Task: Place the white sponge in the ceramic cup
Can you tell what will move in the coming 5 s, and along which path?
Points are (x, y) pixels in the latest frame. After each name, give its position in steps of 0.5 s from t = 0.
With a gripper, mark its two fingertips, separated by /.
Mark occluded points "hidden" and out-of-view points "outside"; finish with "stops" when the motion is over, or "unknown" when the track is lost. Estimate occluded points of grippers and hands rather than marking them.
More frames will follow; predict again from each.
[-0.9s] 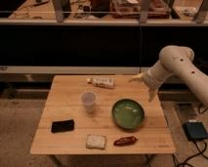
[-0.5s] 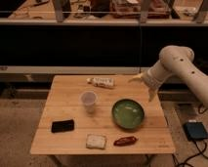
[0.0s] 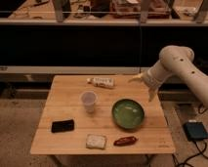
robot's right gripper: (147, 99)/(129, 83) (147, 99)/(129, 83) (147, 99)/(129, 83) (147, 99)/(129, 83) (134, 108)/(117, 87) (123, 122)/(110, 99) (112, 135)/(101, 110) (108, 143)/(97, 117) (100, 156)/(91, 131) (100, 153)/(94, 129) (100, 152)/(95, 130)

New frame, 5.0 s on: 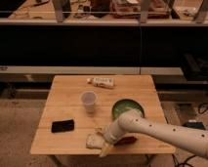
white rectangular sponge: (96, 142) (96, 143) (94, 137) (91, 119) (91, 99) (90, 92) (87, 94) (84, 95) (85, 95) (86, 95) (87, 96)
robot's right gripper: (100, 152)/(95, 130) (98, 145)/(97, 138) (96, 137)/(95, 135) (94, 117)/(94, 116) (94, 96)/(94, 95) (90, 91)/(90, 89) (86, 94)/(86, 93) (87, 93)/(86, 91) (89, 100)/(86, 87) (91, 102)/(86, 83) (93, 103)/(87, 84)

